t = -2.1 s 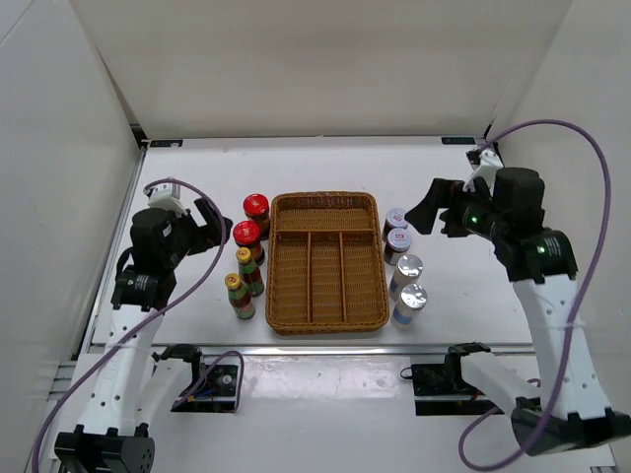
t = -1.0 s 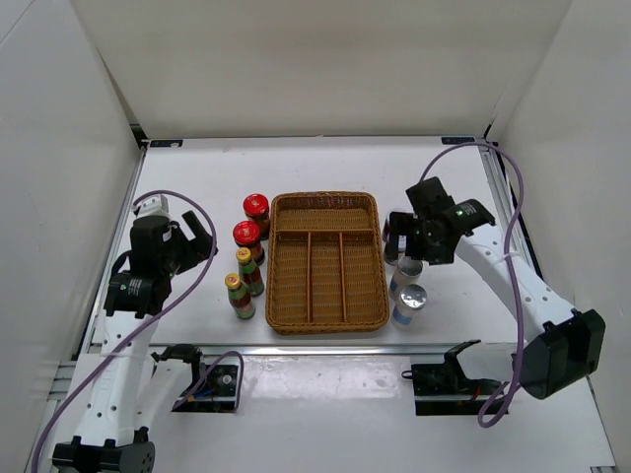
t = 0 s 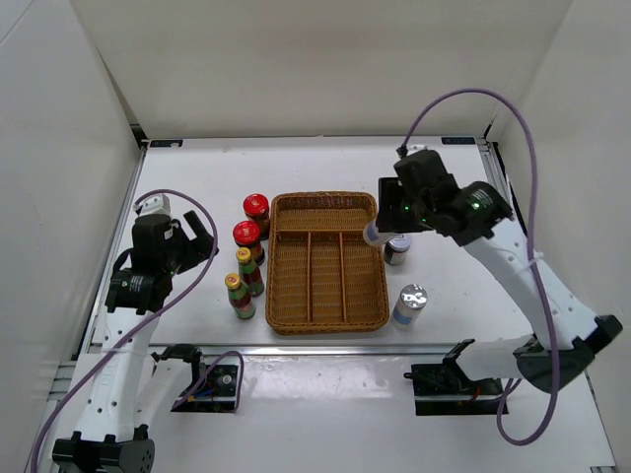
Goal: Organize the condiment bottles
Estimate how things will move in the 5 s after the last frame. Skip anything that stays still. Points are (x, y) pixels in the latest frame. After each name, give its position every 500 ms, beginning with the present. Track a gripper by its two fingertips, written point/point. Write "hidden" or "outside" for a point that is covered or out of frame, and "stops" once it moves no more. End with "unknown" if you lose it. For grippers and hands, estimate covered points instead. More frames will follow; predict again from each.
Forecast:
silver-lidded shaker with blue label: (382, 228) (359, 247) (359, 245) (359, 245) (359, 245) (359, 245) hidden hidden (359, 245) stops
silver-lidded shaker with blue label: (409, 305) (409, 305) (409, 305) (409, 305) (405, 296) (391, 278) (372, 284) (367, 285) stops
robot's right gripper: (379, 221)/(404, 220) (344, 242)/(376, 238) (384, 228)/(424, 230) (400, 294)/(437, 303) (403, 294)/(428, 300) (374, 269)/(400, 268) (356, 279)/(381, 277) (362, 258)/(401, 258) (391, 206)/(427, 210) (379, 223)/(410, 226) (390, 215)/(411, 219)

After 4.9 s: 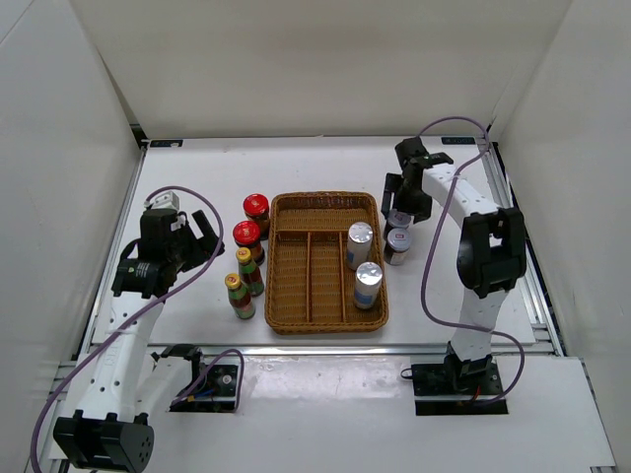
small white-lidded jar: (396, 225) (404, 212) (358, 172) (315, 208) (305, 213) stops
small white-lidded jar: (396, 246) (396, 246) (396, 246) hidden (396, 246) (396, 246) (400, 247) (374, 226) (341, 200) (341, 208) (341, 210)
robot's left gripper: (190, 257)/(221, 243) (190, 257)/(221, 243) (190, 257)/(221, 243) (190, 257)/(221, 243) (191, 257)/(222, 244) (191, 257)/(222, 244) (190, 257)/(221, 243) (190, 257)/(221, 243) (191, 257)/(222, 243) (191, 257)/(222, 244) (197, 245)/(228, 236)
robot's right gripper: (387, 217)/(414, 221) (395, 202)/(417, 205) (345, 161)/(369, 160) (297, 211)/(317, 205) (310, 187)/(342, 181) (385, 223)/(418, 225) (392, 239)/(412, 241) (388, 186)/(411, 190) (331, 204)/(351, 201) (326, 200)/(356, 196) (372, 194)/(409, 194)

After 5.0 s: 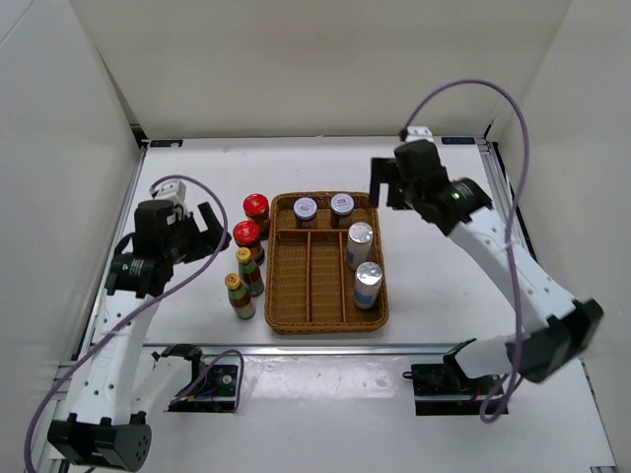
yellow-capped sauce bottle with green label: (249, 272) (249, 272) (249, 272) (251, 265) (258, 229) (307, 213) (326, 234) stops
robot's left gripper: (197, 245)/(228, 236) (223, 238)/(254, 234) (225, 255)/(255, 254) (238, 260)/(252, 260) (238, 232)/(253, 233) (300, 201)/(315, 204) (321, 217)/(335, 221) (319, 221)/(344, 226) (283, 204)/(320, 211) (218, 275)/(256, 270) (212, 295)/(247, 283)
robot's right gripper: (372, 194)/(409, 194) (393, 237)/(431, 237) (401, 245)/(440, 245) (408, 258)/(447, 258) (411, 266)/(450, 267) (411, 268)/(450, 270) (408, 273)/(447, 274) (406, 274)/(445, 274) (405, 274)/(444, 274) (404, 275)/(443, 274) (401, 277)/(440, 275)

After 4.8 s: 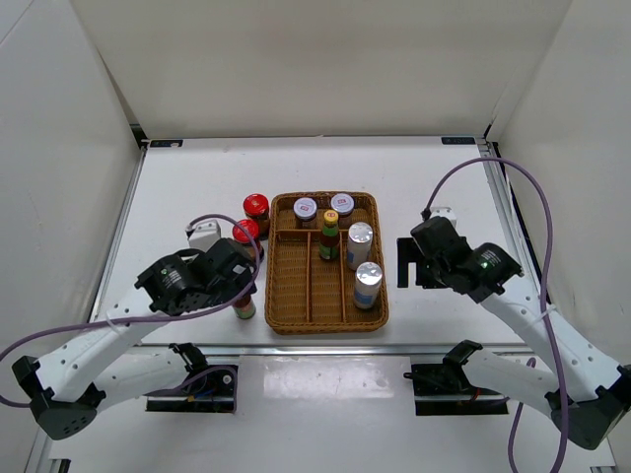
yellow-capped sauce bottle with green label: (240, 297) (240, 297) (248, 282) (273, 262) (319, 272) (326, 273) stops
red-lidded sauce jar: (257, 216) (257, 216) (257, 216) (257, 216) (257, 216) (257, 216) (257, 216) (257, 216) (257, 215) (251, 199) (279, 212)
robot's left gripper: (212, 294)/(248, 284) (219, 286)/(250, 277) (224, 279)/(239, 276) (261, 236)/(277, 236) (323, 241)/(338, 242) (316, 247)/(349, 251) (275, 218)/(313, 218) (229, 215)/(263, 209) (238, 212)/(269, 208) (237, 202)/(261, 199) (260, 190)/(288, 191)

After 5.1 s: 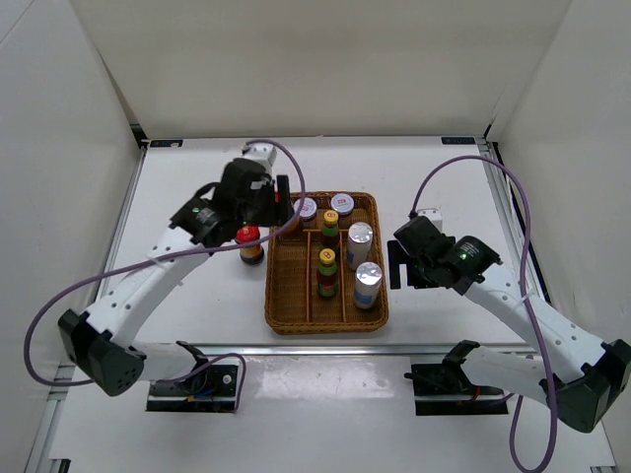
red-lidded sauce jar: (286, 216) (292, 246) stops
red-lidded sauce jar: (248, 241) (248, 241) (248, 241) (248, 241) (243, 241) (259, 253) (281, 273) (291, 284) stops
robot's left gripper: (264, 209)/(291, 210) (275, 239)/(300, 241) (263, 218)/(297, 220) (226, 222)/(259, 218) (232, 234)/(257, 231) (233, 221)/(261, 222) (266, 263)/(292, 266) (279, 267)/(306, 272) (236, 221)/(275, 226) (185, 244)/(225, 243) (186, 244)/(226, 243)
robot's right gripper: (397, 279)/(435, 277) (397, 280)/(435, 277) (397, 280)/(435, 277) (396, 282)/(433, 278) (395, 282)/(433, 278) (394, 283)/(432, 278) (395, 284)/(432, 279) (393, 287)/(431, 281) (397, 284)/(435, 280) (398, 285)/(436, 280) (408, 285)/(448, 283)

